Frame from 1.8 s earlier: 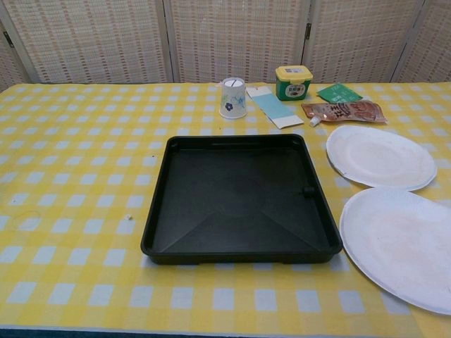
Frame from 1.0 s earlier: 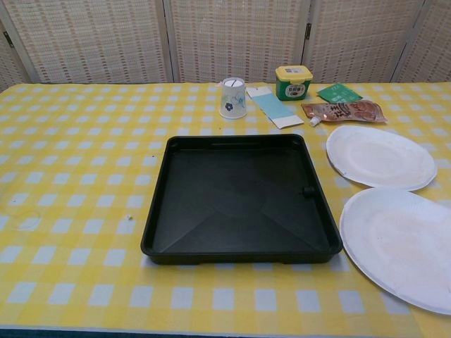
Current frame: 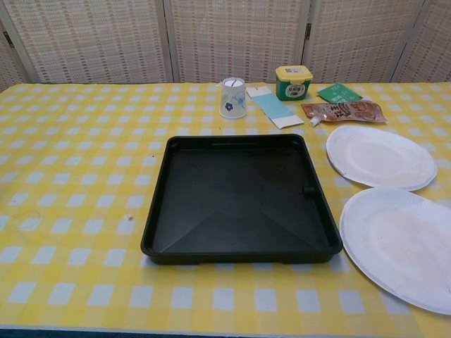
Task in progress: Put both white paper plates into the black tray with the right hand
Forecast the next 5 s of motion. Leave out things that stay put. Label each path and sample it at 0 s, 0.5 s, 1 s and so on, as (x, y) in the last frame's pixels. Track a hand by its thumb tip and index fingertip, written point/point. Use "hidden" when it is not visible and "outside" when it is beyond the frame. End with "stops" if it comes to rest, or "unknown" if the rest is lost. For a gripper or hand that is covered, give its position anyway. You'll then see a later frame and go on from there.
cracked white paper plate: (421, 250) (421, 250) (421, 250) (412, 246) (410, 231) (405, 208) (372, 161) (293, 159) (245, 164) (234, 173) (234, 192)
right robot hand: outside outside (450, 257)/(449, 229) (450, 254)/(450, 237) outside outside outside (347, 132)/(340, 125) (292, 139)/(286, 135) (289, 162)/(264, 138) (299, 196)/(242, 132)

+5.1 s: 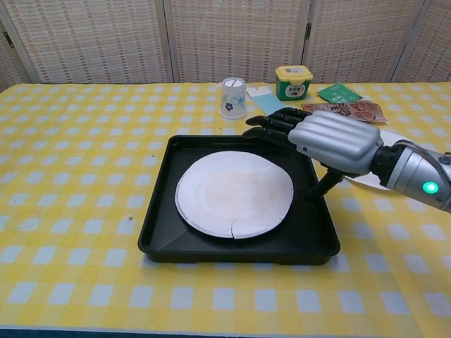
white paper plate: (381, 158) (381, 158) (381, 158) (381, 158) (381, 158) (378, 156) (378, 156) (376, 153) (378, 149) (386, 120) (293, 106)
right robot hand: (299, 197)/(243, 134) (333, 182)/(280, 118) (426, 182)/(388, 133) (444, 196)/(418, 158) (433, 195)/(419, 169) (418, 186)/(409, 172) (419, 189)/(410, 175) (409, 178)/(403, 172) (409, 164)/(407, 159) (426, 98)/(423, 93) (334, 78)/(330, 74)

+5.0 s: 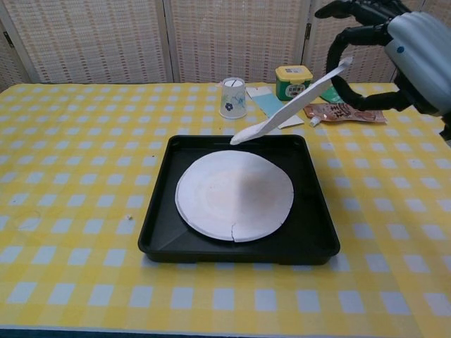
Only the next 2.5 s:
white paper plate: (293, 106) (240, 131) (227, 152) (234, 175) (236, 189) (236, 189)
right robot hand: (334, 78)/(330, 74) (272, 108)/(269, 103) (274, 147)/(247, 120) (287, 188)/(242, 122) (299, 211)/(252, 149) (330, 193)/(285, 121)

